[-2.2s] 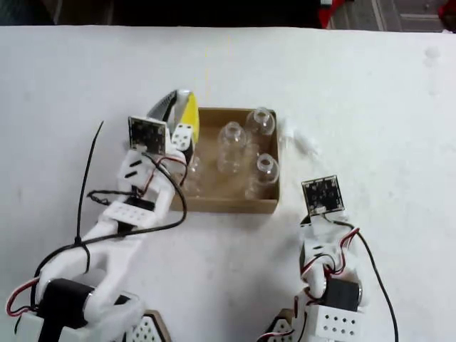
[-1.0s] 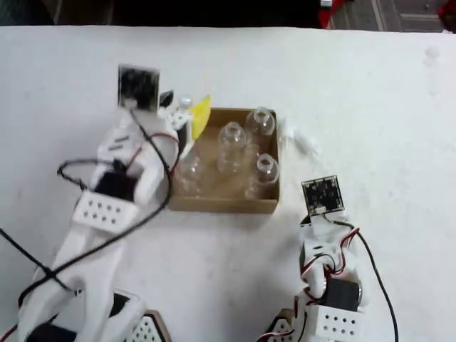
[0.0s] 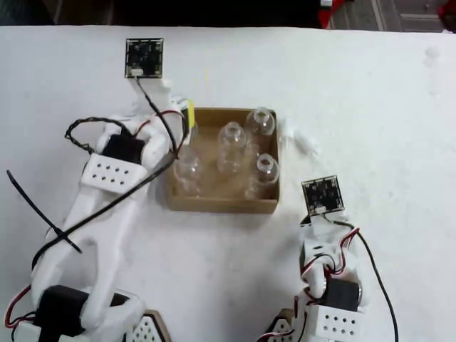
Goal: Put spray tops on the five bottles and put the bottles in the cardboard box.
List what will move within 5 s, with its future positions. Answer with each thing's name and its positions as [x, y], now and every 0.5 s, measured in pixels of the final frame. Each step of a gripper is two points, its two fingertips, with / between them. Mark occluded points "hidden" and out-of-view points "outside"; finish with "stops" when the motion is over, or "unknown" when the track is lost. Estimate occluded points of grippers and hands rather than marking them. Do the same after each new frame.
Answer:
white spray top: [182, 107] [184, 109] [185, 114] [184, 116] [185, 116] [187, 114] [188, 115] stops
left gripper: [175, 98]/[192, 100] [176, 100]/[193, 101] [177, 103]/[194, 104] [177, 106]/[195, 108] [179, 107]/[196, 109] [181, 105]/[198, 108] [181, 106]/[198, 108] [181, 107]/[198, 109] [181, 108]/[208, 116] [176, 109]/[207, 117] [158, 111]/[188, 115]

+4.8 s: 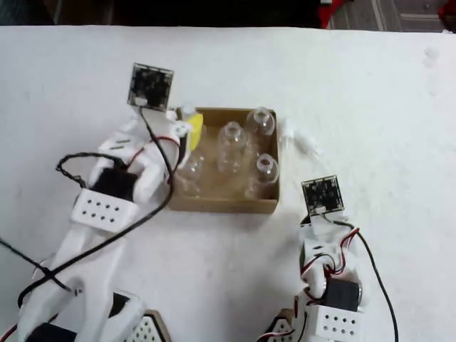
white spray top: hidden hidden [137, 149] [137, 149] [137, 149] [136, 149] [133, 148] [128, 139] [118, 133] [108, 135] [99, 140]
left gripper: [172, 109]/[202, 115] [137, 113]/[168, 116] [103, 118]/[133, 117] [96, 126]/[125, 123] [107, 134]/[134, 131] [113, 137]/[139, 135] [122, 141]/[140, 139] [119, 130]/[133, 129] [109, 122]/[123, 120] [100, 125]/[116, 123] [91, 131]/[109, 128]

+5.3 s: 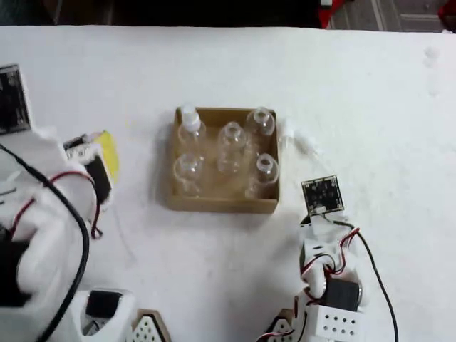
white spray top: [93, 143] [120, 148] [170, 107] [211, 77] [242, 55] [243, 53] [240, 71] [235, 97] [231, 105] [227, 112] [228, 113]
left gripper: [85, 135]/[105, 130] [115, 134]/[137, 137] [165, 93]/[186, 99] [207, 60]/[228, 67] [240, 36]/[260, 43] [242, 36]/[260, 43] [239, 54]/[256, 61] [234, 81]/[249, 88] [229, 89]/[245, 95] [225, 98]/[240, 103] [225, 99]/[240, 103]

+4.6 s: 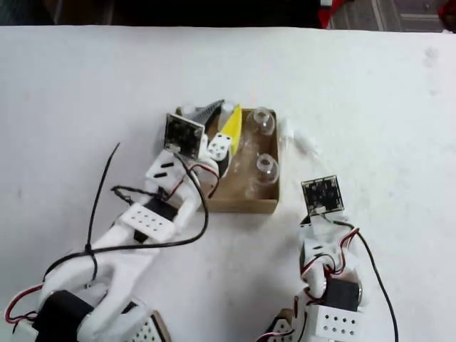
white spray top: [227, 114] [228, 113] [229, 112] [234, 118] [234, 120] [230, 122] stops
left gripper: [224, 100]/[239, 104] [225, 99]/[240, 103] [227, 98]/[242, 102] [231, 105]/[247, 110] [231, 107]/[247, 112] [227, 108]/[243, 114] [222, 110]/[238, 117] [222, 109]/[239, 114] stops

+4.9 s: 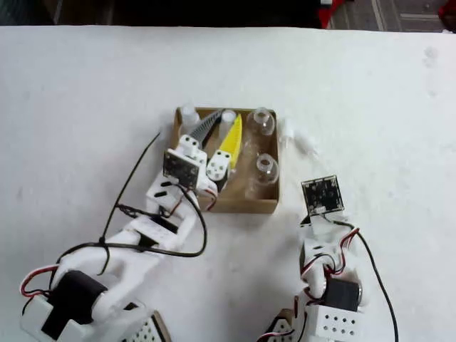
left gripper: [225, 109]/[240, 113] [225, 109]/[240, 113] [224, 108]/[240, 113] [226, 109]/[241, 113] [227, 109]/[241, 113] [227, 109]/[242, 113] [227, 110]/[242, 115] [227, 110]/[242, 116] [227, 110]/[242, 114] [225, 114]/[244, 120] [224, 119]/[247, 125]

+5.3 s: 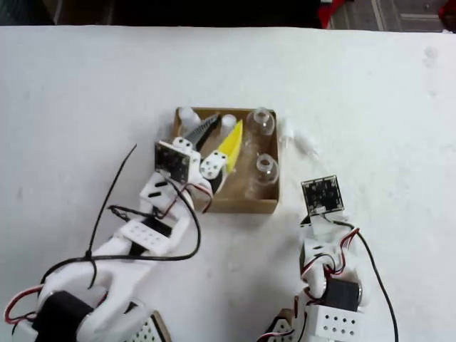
white spray top: [162, 143] hidden hidden [162, 143] [162, 143] [162, 143] [162, 143] [162, 143] [161, 143] [158, 141] [138, 128]
left gripper: [220, 113]/[242, 119] [201, 82]/[225, 87] [151, 77]/[178, 79] [118, 97]/[147, 98] [136, 117]/[162, 118] [144, 123]/[170, 123] [149, 123]/[173, 120] [153, 124]/[174, 122] [155, 126]/[174, 124] [154, 125]/[169, 124] [135, 114]/[150, 112]

